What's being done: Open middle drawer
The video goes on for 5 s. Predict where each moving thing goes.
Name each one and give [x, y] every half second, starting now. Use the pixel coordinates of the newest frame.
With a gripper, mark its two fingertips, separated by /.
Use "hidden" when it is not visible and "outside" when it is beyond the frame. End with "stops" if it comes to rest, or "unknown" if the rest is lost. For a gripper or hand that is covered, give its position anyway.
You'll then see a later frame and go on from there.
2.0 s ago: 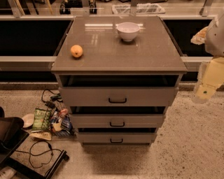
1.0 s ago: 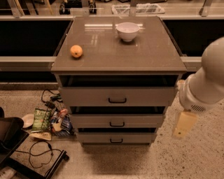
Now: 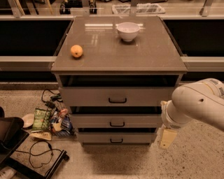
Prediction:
robot gripper: [163, 148]/[162, 103] [158, 149]/[157, 107] [152, 150]/[152, 112] [147, 149]/[147, 114] [142, 146]/[142, 113] [141, 143]/[142, 112] [140, 142]/[141, 111] [138, 141]/[140, 114] [142, 139]/[143, 120] [148, 138]/[150, 130] [151, 138]/[153, 132]

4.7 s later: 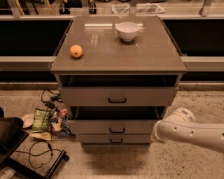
robot gripper: [151, 140]/[153, 134] [149, 140]/[151, 128] [143, 145]/[145, 117] [140, 149]/[142, 112] [139, 149]/[140, 113] [138, 146]/[139, 115] [138, 138]/[139, 122] [139, 132]/[139, 126] stops

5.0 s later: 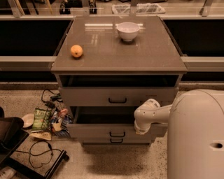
robot gripper: [139, 134]/[140, 128] [139, 138]/[140, 124] [138, 149]/[139, 114] [138, 150]/[139, 114] [138, 151]/[137, 115] [144, 161]/[145, 144] [147, 164]/[147, 157] [145, 171]/[146, 142] [140, 166]/[141, 125] [135, 155]/[135, 117] [133, 145]/[134, 110]

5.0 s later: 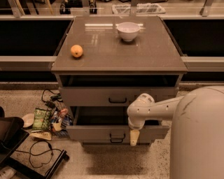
gray drawer with black handle: [117, 125] [117, 125] [117, 125] [117, 125] [118, 125] [118, 128] [118, 129] stops
robot gripper: [133, 145]/[134, 110] [134, 145]/[134, 110] [134, 147]/[135, 112] [135, 141]/[136, 118] [137, 138]/[137, 130] [138, 142]/[138, 134] [140, 145]/[140, 137] [141, 146]/[141, 138] [141, 146]/[141, 138] [141, 148]/[142, 137] [140, 153]/[142, 135]

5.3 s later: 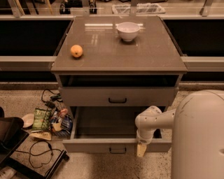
gray drawer with black handle: [118, 131] [118, 131] [118, 131] [118, 132] [118, 135] [118, 138] [118, 138] stops
robot gripper: [140, 156]/[142, 133] [139, 161]/[142, 126] [139, 164]/[143, 125] [140, 165]/[144, 130] [140, 166]/[144, 140] [141, 166]/[144, 150] [141, 165]/[143, 157] [141, 165]/[143, 157] [141, 165]/[143, 157] [138, 176]/[143, 145] [138, 178]/[144, 146]

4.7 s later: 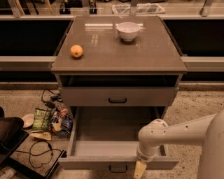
robot gripper: [137, 178]/[143, 141] [138, 178]/[145, 149] [140, 178]/[147, 158] [142, 178]/[145, 169] [142, 178]/[146, 167] [141, 178]/[148, 160] [140, 178]/[149, 155] [141, 178]/[150, 149] [146, 176]/[154, 130] [159, 153]/[159, 108] [181, 139]/[170, 95]

